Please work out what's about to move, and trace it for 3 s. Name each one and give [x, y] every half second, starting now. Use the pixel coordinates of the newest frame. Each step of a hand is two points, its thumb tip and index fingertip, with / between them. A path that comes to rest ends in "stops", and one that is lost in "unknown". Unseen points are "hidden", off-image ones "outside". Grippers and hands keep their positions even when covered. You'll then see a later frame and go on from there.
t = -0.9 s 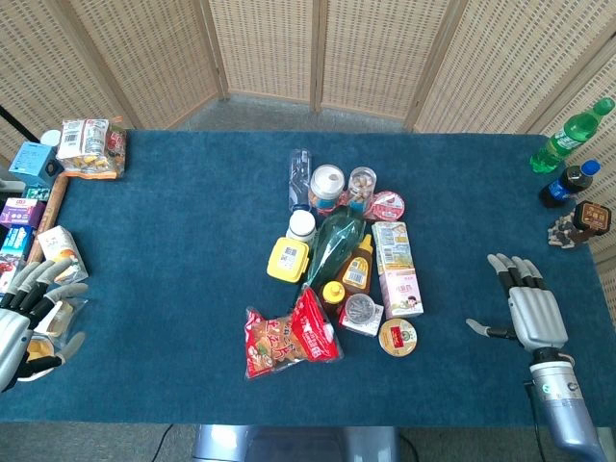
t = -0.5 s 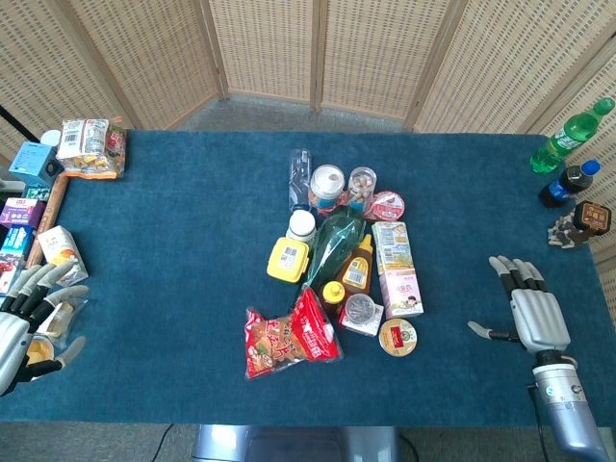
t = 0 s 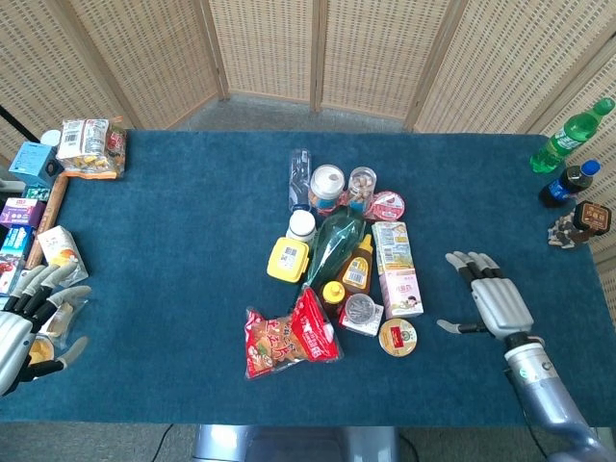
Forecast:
pink box: [401, 294] [401, 294] [401, 294] [401, 294] [408, 292] [425, 278] [436, 256]
round cup with yellow and red lid: [398, 337] [398, 337] [398, 337] [408, 335] [411, 344] stops
left robot hand: [86, 338]/[90, 289] [78, 340]/[81, 290] [73, 342]/[75, 291] [71, 342]/[73, 292] [72, 342]/[74, 291] [78, 343]/[81, 290] [82, 347]/[86, 295]
right robot hand: [438, 321]/[447, 255] [409, 321]/[407, 256] [401, 320]/[393, 258] [407, 320]/[394, 259] [414, 316]/[404, 263] [429, 303]/[421, 248] [437, 285]/[434, 224]

